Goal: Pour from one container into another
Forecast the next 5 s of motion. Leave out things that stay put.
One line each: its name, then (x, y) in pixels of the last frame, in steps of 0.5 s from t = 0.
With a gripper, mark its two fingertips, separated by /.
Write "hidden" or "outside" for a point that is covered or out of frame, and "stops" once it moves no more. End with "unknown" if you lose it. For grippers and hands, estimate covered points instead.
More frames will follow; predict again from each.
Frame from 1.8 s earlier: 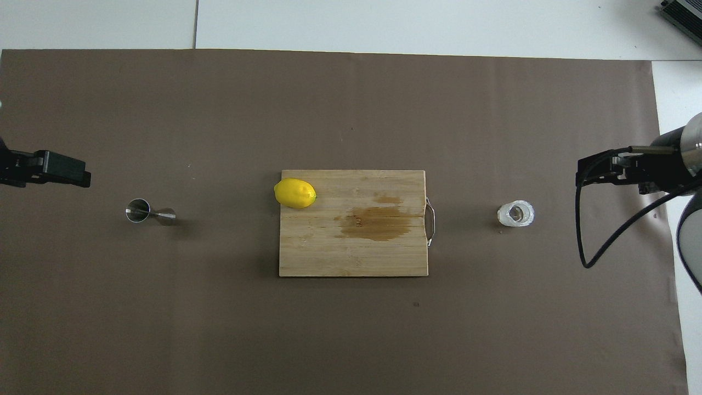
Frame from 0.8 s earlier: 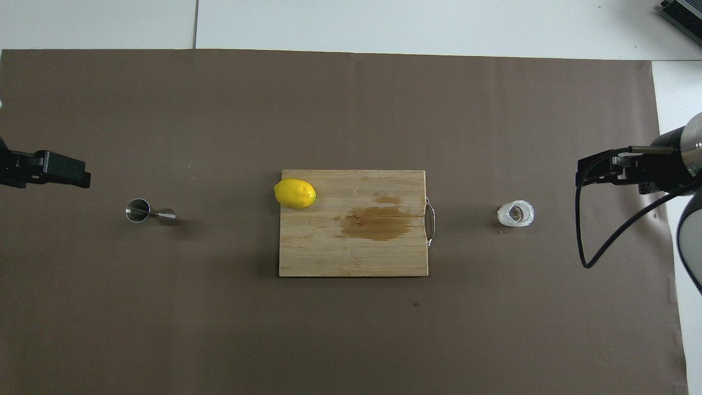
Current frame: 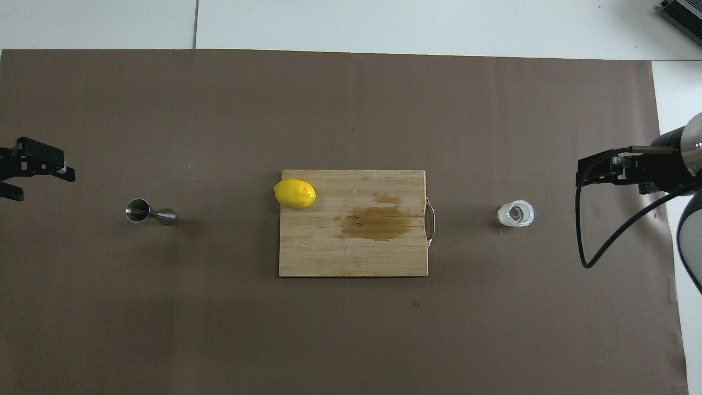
robot's left gripper: (72, 175)/(23, 192) (79, 167)/(50, 204) (113, 181)/(91, 222) (118, 184)/(104, 226) (127, 182)/(116, 223) (135, 186)/(125, 227) (139, 190)/(130, 232) (142, 189)/(136, 231) (145, 189)/(140, 230) (147, 191)/(143, 228) (148, 193)/(144, 225)

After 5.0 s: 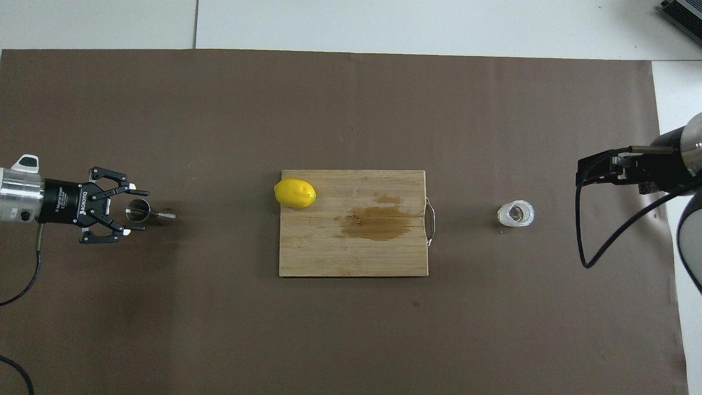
steel jigger: (150, 213) (150, 213) (150, 213) (156, 200) (203, 185) (291, 183) (354, 194) (376, 206) (382, 213) stops
robot's left gripper: (148, 193)/(144, 225) (148, 196)/(146, 222) (148, 197)/(146, 220) (150, 185)/(148, 209) (203, 168)/(199, 194) (296, 165)/(293, 192) (367, 180)/(367, 205) (386, 196)/(384, 220) (389, 201)/(387, 225) (388, 202)/(386, 225) (384, 192)/(382, 233)

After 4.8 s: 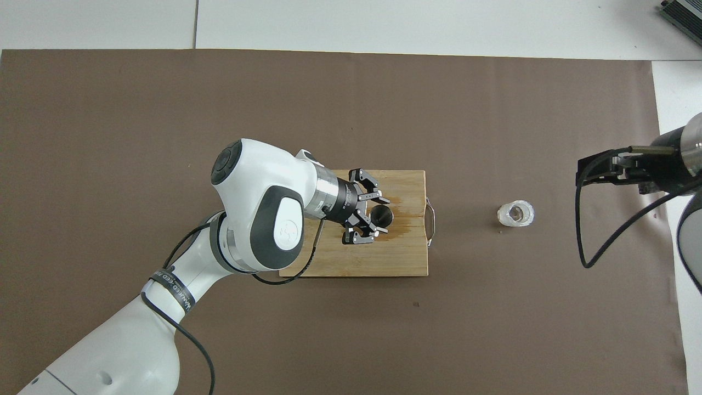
small clear glass: (516, 214) (516, 214) (516, 214) (516, 214) (516, 214) (516, 214) (516, 214) (516, 214) (513, 218) (504, 207) (478, 193)
robot's left gripper: (387, 201)/(385, 226) (380, 191)/(374, 233) (325, 157)/(309, 201) (232, 128)/(210, 175) (159, 126)/(122, 166) (132, 137)/(80, 153) (81, 138)/(21, 138) (59, 169)/outside (66, 182)/outside stops
robot's right gripper: (641, 186)/(581, 179) (633, 178)/(575, 183) (611, 167)/(570, 195) (581, 169)/(564, 208) (549, 175)/(545, 215) (540, 188)/(540, 227) (525, 199)/(527, 237) (511, 202)/(513, 239) (504, 209)/(505, 229) (498, 198)/(498, 219) (473, 183)/(472, 205)

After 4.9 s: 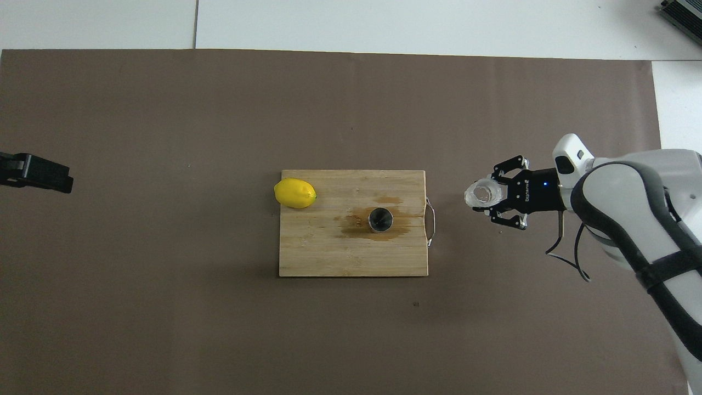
small clear glass: (483, 194) (458, 188) (431, 188) (413, 196) (403, 201) (403, 203) (406, 204) (409, 207) (406, 211) stops
robot's right gripper: (476, 185)/(475, 207) (454, 179)/(452, 202) (432, 179)/(429, 202) (414, 185)/(413, 209) (412, 187)/(414, 211) (413, 183)/(415, 207) (409, 185)/(411, 209) (411, 193)/(414, 216) (408, 197)/(412, 220) stops

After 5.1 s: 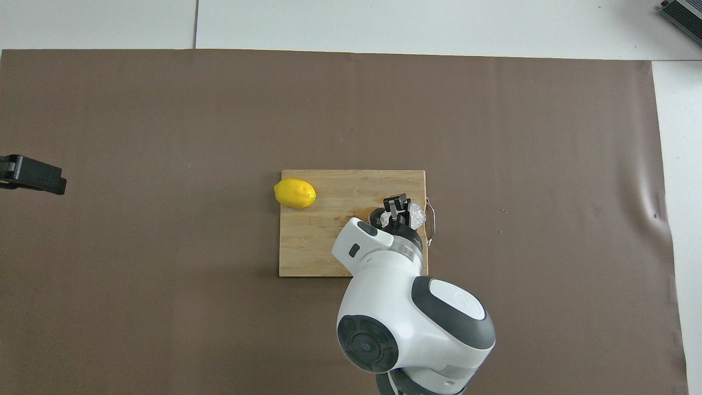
small clear glass: (403, 216) (404, 215) (402, 214) (398, 213) (410, 211) (413, 207) (448, 195) (492, 202) (513, 214) stops
robot's right gripper: (406, 201)/(412, 223) (406, 198)/(412, 221) (405, 198)/(409, 220) (401, 198)/(404, 222) (412, 199)/(411, 223) (424, 192)/(423, 216) (451, 182)/(449, 206) (490, 193)/(488, 214) (506, 204)/(506, 224) (510, 199)/(510, 230) (528, 179)/(523, 218)

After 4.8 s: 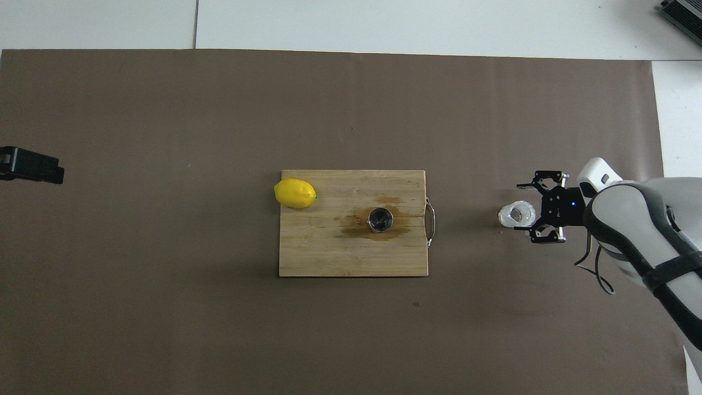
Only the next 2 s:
robot's left gripper: (59, 174)/outside (57, 173)/outside (56, 173)/outside (55, 173)/outside (43, 172)/outside
robot's right gripper: (519, 187)/(517, 225) (545, 164)/(533, 205) (571, 144)/(543, 183) (617, 139)/(567, 160) (625, 156)/(564, 156)

